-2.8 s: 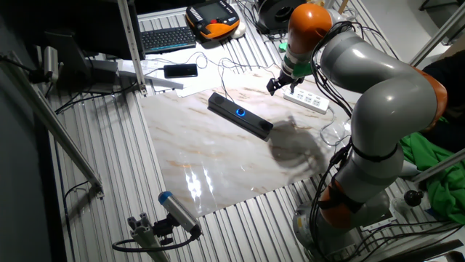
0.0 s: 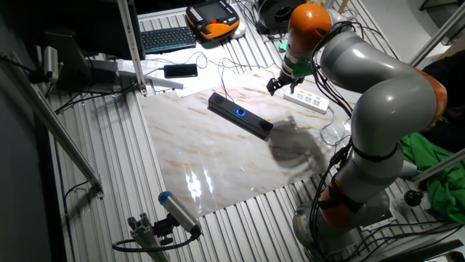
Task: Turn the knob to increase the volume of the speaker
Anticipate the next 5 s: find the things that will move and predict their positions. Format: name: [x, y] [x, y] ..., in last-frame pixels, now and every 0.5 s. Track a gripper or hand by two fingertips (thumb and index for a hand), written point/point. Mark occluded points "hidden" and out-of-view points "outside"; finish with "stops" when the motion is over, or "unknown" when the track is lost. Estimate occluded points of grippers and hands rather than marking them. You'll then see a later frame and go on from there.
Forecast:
gripper: [271, 95]/[289, 90] [271, 95]/[289, 90] [271, 95]/[289, 90] [273, 96]/[286, 91] [277, 96]/[283, 93] [281, 94]/[281, 94] stops

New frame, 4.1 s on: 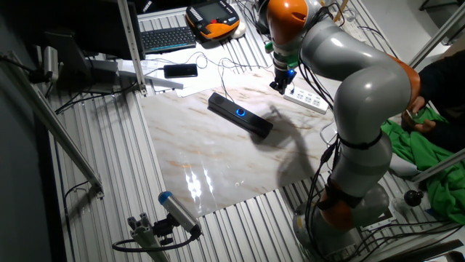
gripper: [281, 94]/[281, 94] [281, 94]/[281, 94] [280, 94]/[280, 94] [280, 94]/[280, 94] [280, 94]/[280, 94] [280, 94]/[280, 94] [280, 94]/[280, 94] [273, 96]/[278, 94] [260, 106]/[266, 104] [253, 110]/[258, 108] [253, 110]/[258, 108]

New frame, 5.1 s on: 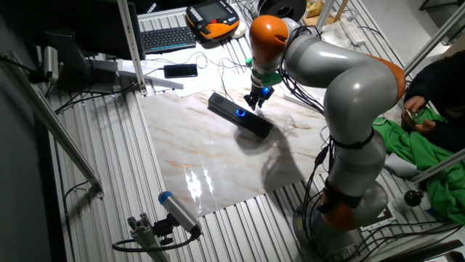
gripper: [253, 110]/[258, 108] [252, 110]/[258, 107] [243, 109]/[252, 105] [238, 111]/[247, 107] [235, 112]/[244, 108] [236, 113]/[244, 109] stops

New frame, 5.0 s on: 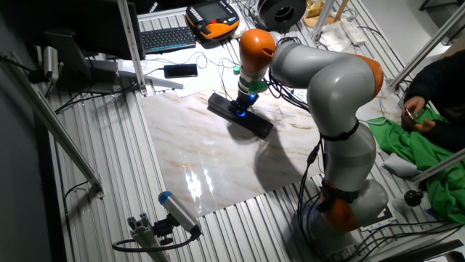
hand on the left: [414, 114]/[405, 111] [413, 113]/[405, 111] [413, 114]/[405, 111] [413, 114]/[405, 111] [413, 114]/[405, 111] [414, 114]/[405, 111] [412, 114]/[405, 111] [412, 112]/[404, 109] [413, 108]/[403, 106] [410, 103]/[401, 100] [407, 101]/[400, 97]
hand on the right: [416, 125]/[405, 118] [416, 125]/[405, 118] [416, 125]/[405, 118] [416, 125]/[405, 118] [416, 125]/[405, 118] [416, 125]/[405, 118] [416, 125]/[405, 118] [419, 122]/[405, 117] [426, 114]/[405, 114] [428, 109]/[407, 110] [429, 106]/[408, 108]

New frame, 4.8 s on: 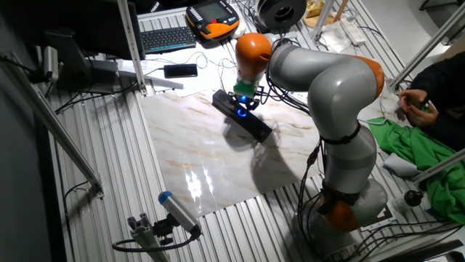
hand on the left: [408, 100]/[400, 97] [407, 101]/[400, 98] [407, 102]/[400, 99] [411, 105]/[403, 103] [411, 105]/[403, 104] stops
hand on the right: [429, 106]/[408, 108] [428, 107]/[408, 108] [428, 109]/[408, 109] [425, 113]/[408, 112] [425, 114]/[408, 112] [419, 121]/[407, 114] [417, 123]/[406, 115] stops

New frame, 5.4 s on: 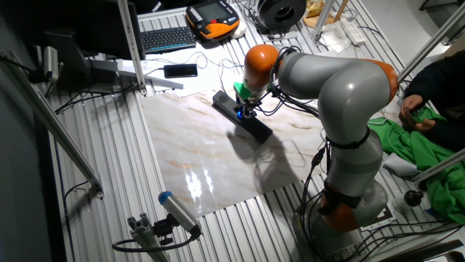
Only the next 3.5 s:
hand on the left: [408, 108]/[403, 108] [408, 108]/[403, 108] [408, 108]/[403, 108] [413, 109]/[404, 109] [416, 111]/[406, 109] [418, 114]/[407, 109] stops
gripper: [238, 113]/[241, 117] [238, 112]/[240, 117] [238, 112]/[241, 117] [237, 107]/[243, 116] [236, 101]/[246, 111] [237, 101]/[245, 107] [241, 102]/[242, 103] [242, 102]/[242, 102]

